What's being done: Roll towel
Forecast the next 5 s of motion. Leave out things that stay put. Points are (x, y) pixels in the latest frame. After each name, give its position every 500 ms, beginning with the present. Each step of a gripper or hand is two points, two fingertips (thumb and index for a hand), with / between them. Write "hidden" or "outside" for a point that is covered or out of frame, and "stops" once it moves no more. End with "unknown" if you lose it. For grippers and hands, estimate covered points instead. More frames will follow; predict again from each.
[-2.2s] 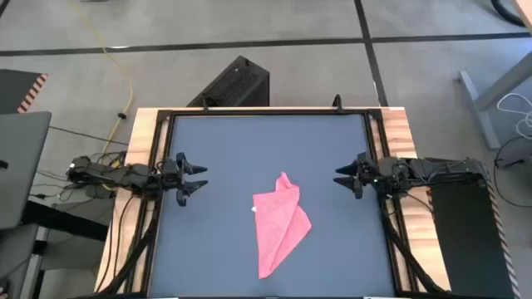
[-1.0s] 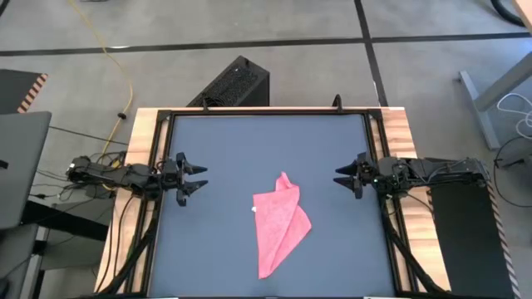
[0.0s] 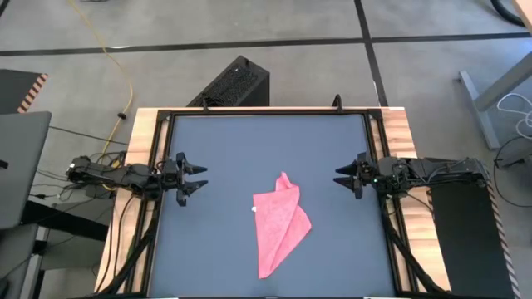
pink towel: (279, 223) (279, 223) (279, 223) (279, 223) (279, 223) (279, 223) (277, 221) (263, 206) (249, 194) (244, 191) (244, 191)
robot's left gripper: (207, 170)/(208, 181) (205, 165)/(206, 176) (209, 165)/(210, 173) (237, 174)/(241, 185) (255, 183)/(258, 194) (257, 193)/(259, 202) (254, 196)/(254, 196) (240, 171)/(240, 171) (217, 159)/(217, 159) (213, 165)/(213, 165) (214, 165)/(214, 165)
robot's right gripper: (332, 180)/(334, 172) (332, 180)/(334, 172) (332, 178)/(334, 168) (331, 168)/(334, 159) (327, 172)/(330, 162) (324, 174)/(327, 162) (324, 174)/(327, 162) (322, 170)/(324, 158) (310, 162)/(314, 151) (275, 152)/(281, 143) (264, 156)/(270, 148)

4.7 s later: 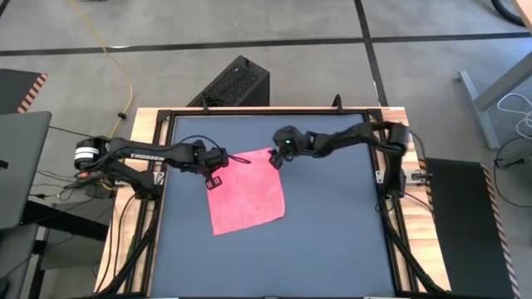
pink towel: (244, 191) (244, 191) (250, 184) (254, 185) (259, 195) (260, 200) (255, 192) stops
robot's left gripper: (213, 165)/(213, 165) (216, 164)/(216, 164) (221, 162)/(221, 162) (219, 177)/(219, 177) (217, 193)/(217, 193) (222, 172)/(222, 172) (219, 165)/(221, 169) (252, 155)/(254, 162) (259, 151)/(259, 158) (259, 156)/(260, 162) (260, 159)/(260, 160)
robot's right gripper: (267, 152)/(274, 143) (266, 154)/(268, 152) (270, 148)/(270, 147) (285, 161)/(285, 160) (295, 180)/(295, 179) (276, 155)/(276, 154) (271, 156)/(272, 155) (263, 159)/(263, 158) stops

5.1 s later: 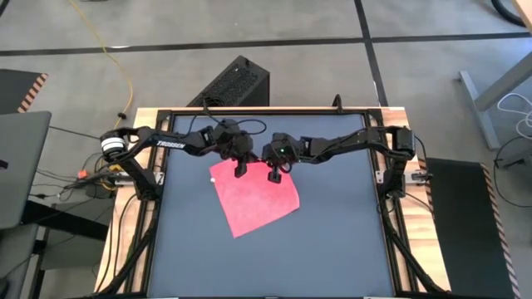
pink towel: (254, 191) (254, 191) (254, 191) (254, 191) (254, 187) (265, 161) (266, 175) (265, 196) (265, 200) (264, 199) (257, 199)
robot's left gripper: (260, 160)/(260, 160) (259, 153)/(259, 153) (259, 153)/(259, 153) (259, 153)/(259, 153) (256, 144)/(256, 144) (236, 126)/(236, 126) (230, 197)/(230, 197) (230, 208)/(230, 208) (226, 200)/(226, 201) (232, 201)/(232, 207) (231, 219)/(231, 221)
robot's right gripper: (260, 162)/(260, 160) (278, 170)/(282, 162) (293, 192)/(299, 186) (293, 202)/(300, 196) (292, 190)/(292, 189) (297, 141)/(297, 141) (306, 199)/(306, 199) (298, 196)/(298, 195) (292, 184)/(292, 181) (292, 183)/(293, 171) (300, 205)/(301, 195)

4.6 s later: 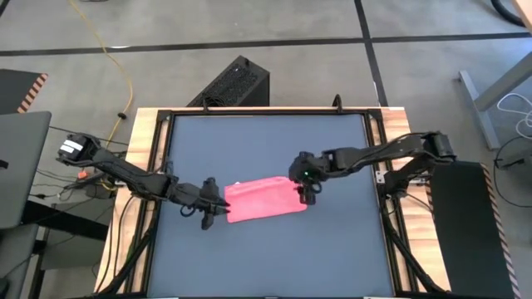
pink towel: (264, 199) (255, 199) (244, 199) (230, 199) (234, 204) (219, 219) (215, 224) (212, 228) (212, 228) (217, 225) (217, 224)
hand on the left: outside outside outside outside outside outside outside (70, 144)/(69, 151) (84, 167)/(79, 173) (86, 172)/(81, 178) (75, 154)/(71, 162)
hand on the right: outside outside outside outside outside outside outside (63, 49)/(72, 60) (78, 60)/(85, 69) stops
robot's left gripper: (231, 207)/(231, 211) (229, 219)/(229, 220) (203, 195)/(203, 195) (234, 210)/(234, 211) (247, 228)/(247, 231) (228, 251)/(228, 253) (211, 259)/(211, 262) (214, 224)/(215, 227) (208, 218)/(209, 221) (217, 213)/(218, 216) (218, 214)/(218, 215)
robot's right gripper: (292, 192)/(292, 179) (298, 209)/(299, 199) (286, 233)/(285, 225) (273, 204)/(272, 196) (267, 202)/(265, 195) (276, 235)/(273, 228) (276, 240)/(272, 233) (254, 215)/(252, 208) (228, 207)/(227, 200) (232, 214)/(230, 208) (240, 215)/(239, 208)

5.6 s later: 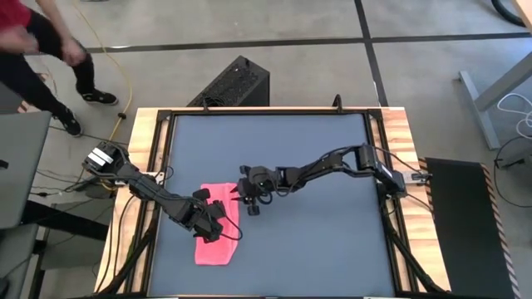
robot's right gripper: (231, 201)/(230, 193) (231, 196)/(231, 191) (233, 196)/(231, 188) (233, 198)/(230, 191) (233, 198)/(232, 193) (233, 194)/(232, 193) (234, 191)/(234, 191) (233, 192)/(233, 191) (230, 201)/(230, 201) (235, 202)/(235, 202) (230, 206)/(230, 206)

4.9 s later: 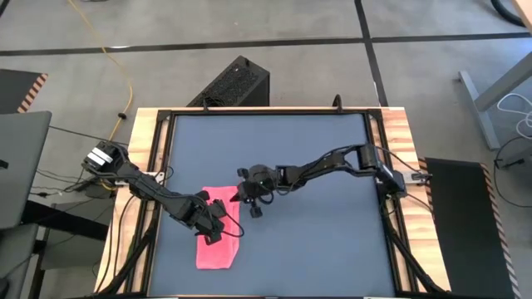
pink towel: (219, 227) (219, 227) (219, 227) (219, 228) (218, 224) (217, 218) (221, 213) (233, 205) (249, 192) stops
robot's left gripper: (217, 221)/(217, 221) (217, 221)/(217, 221) (217, 221)/(217, 221) (218, 221)/(218, 221) (215, 218)/(215, 218) (211, 202)/(211, 202) (224, 210)/(224, 210) (219, 217)/(219, 217) (232, 190)/(232, 190) (225, 221)/(225, 222) (219, 216)/(218, 222)
robot's right gripper: (231, 202)/(231, 202) (230, 209)/(230, 209) (236, 203)/(236, 203) (226, 213)/(226, 213) (234, 212)/(234, 212) (238, 190)/(238, 190) (243, 186)/(243, 186) (263, 186)/(263, 186) (288, 193)/(288, 193) (283, 188)/(284, 188) (281, 191)/(281, 191)

